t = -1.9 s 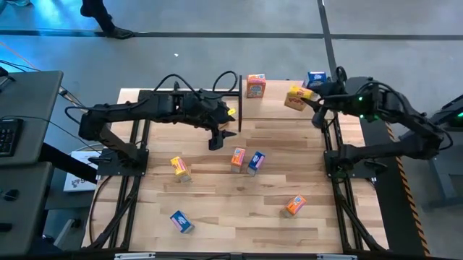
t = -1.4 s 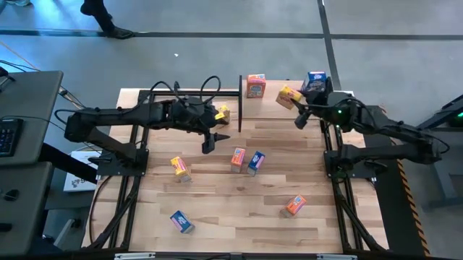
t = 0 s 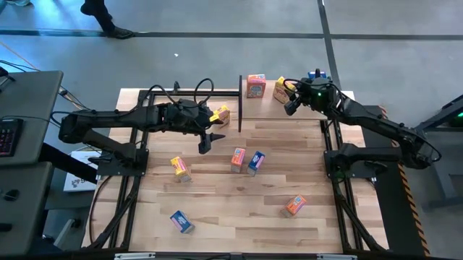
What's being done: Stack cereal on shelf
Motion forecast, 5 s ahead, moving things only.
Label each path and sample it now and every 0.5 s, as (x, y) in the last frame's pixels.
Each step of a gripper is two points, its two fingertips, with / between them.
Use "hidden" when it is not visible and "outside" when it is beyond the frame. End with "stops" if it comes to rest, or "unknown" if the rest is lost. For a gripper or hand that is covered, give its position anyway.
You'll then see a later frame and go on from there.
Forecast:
robot's right gripper: (285, 90)/(291, 85) (285, 91)/(291, 86) (286, 90)/(292, 86) (286, 89)/(294, 82) (289, 85)/(298, 78) (285, 96)/(292, 90) (278, 106)/(285, 100) (275, 105)/(283, 99) (278, 100)/(287, 95) (278, 102)/(286, 97) (275, 107)/(284, 102)

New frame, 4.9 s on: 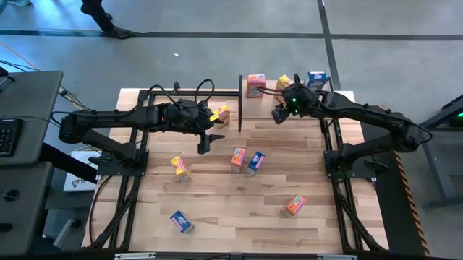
robot's right gripper: (276, 106)/(284, 101) (274, 109)/(283, 103) (279, 105)/(288, 100) (281, 104)/(290, 99) (283, 101)/(292, 96) (282, 102)/(291, 97) (278, 110)/(286, 103) (267, 119)/(271, 109) (264, 133)/(264, 121) (265, 142)/(262, 129) (265, 154)/(259, 140)

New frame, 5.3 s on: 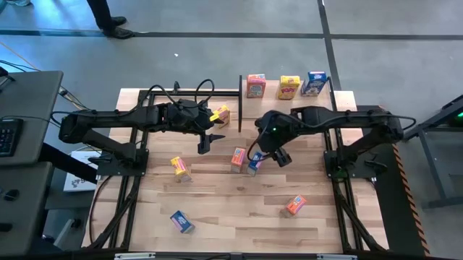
blue cereal box: (255, 163) (255, 163) (255, 163) (255, 163) (255, 163) hidden hidden hidden (302, 110) (313, 100) (316, 98)
robot's right gripper: (263, 157)/(256, 144) (263, 166)/(255, 155) (261, 164)/(253, 154) (261, 165)/(253, 155) (261, 165)/(253, 155) (262, 161)/(257, 155) (269, 152)/(265, 145) (282, 129)/(280, 120) (302, 113)/(303, 104) (319, 101)/(321, 91) (319, 105)/(320, 96)

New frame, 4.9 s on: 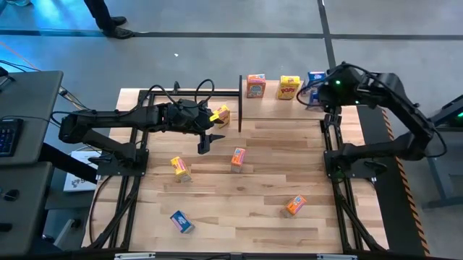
robot's right gripper: (320, 104)/(322, 95) (315, 105)/(316, 97) (315, 102)/(316, 94) (315, 101)/(316, 93) (315, 101)/(316, 92) (316, 100)/(318, 89) (318, 96)/(321, 85) (323, 94)/(326, 84) (322, 106)/(325, 96) (317, 108)/(320, 99) (315, 106)/(319, 98)

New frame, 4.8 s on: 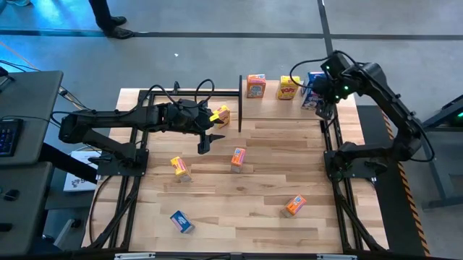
robot's right gripper: (315, 107)/(319, 99) (316, 107)/(320, 98) (316, 111)/(321, 103) (315, 116)/(320, 108) (314, 119)/(319, 112) (309, 116)/(315, 109) (312, 112)/(318, 104) (310, 113)/(317, 106) (299, 121)/(304, 114) (291, 109)/(296, 101) (288, 104)/(294, 96)

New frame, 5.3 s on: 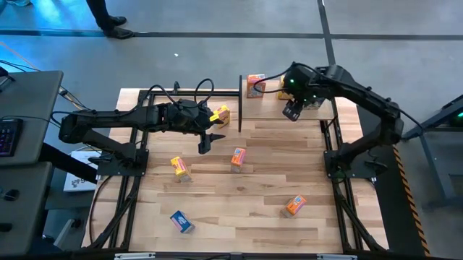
robot's right gripper: (290, 106)/(296, 98) (293, 108)/(299, 100) (295, 106)/(301, 98) (296, 106)/(302, 98) (296, 107)/(301, 99) (297, 106)/(302, 99) (299, 104)/(304, 97) (301, 101)/(306, 94) (298, 105)/(303, 98) (294, 112)/(298, 104) (289, 121)/(293, 113)

